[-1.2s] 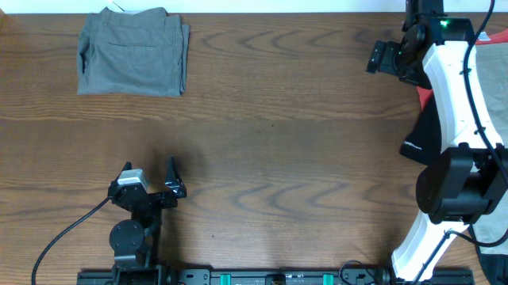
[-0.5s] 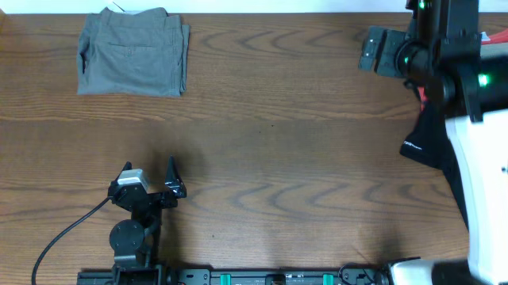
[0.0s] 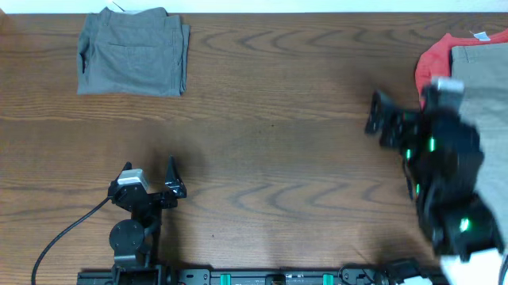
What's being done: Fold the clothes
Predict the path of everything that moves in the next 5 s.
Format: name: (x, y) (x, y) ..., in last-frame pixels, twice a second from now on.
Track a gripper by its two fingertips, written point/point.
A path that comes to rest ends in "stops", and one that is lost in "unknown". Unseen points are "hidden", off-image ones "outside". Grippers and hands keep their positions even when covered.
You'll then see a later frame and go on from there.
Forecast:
robot's right gripper: (374, 98)/(422, 104) (367, 149)/(410, 147) (374, 153)/(416, 153) (377, 156)/(419, 158) stops

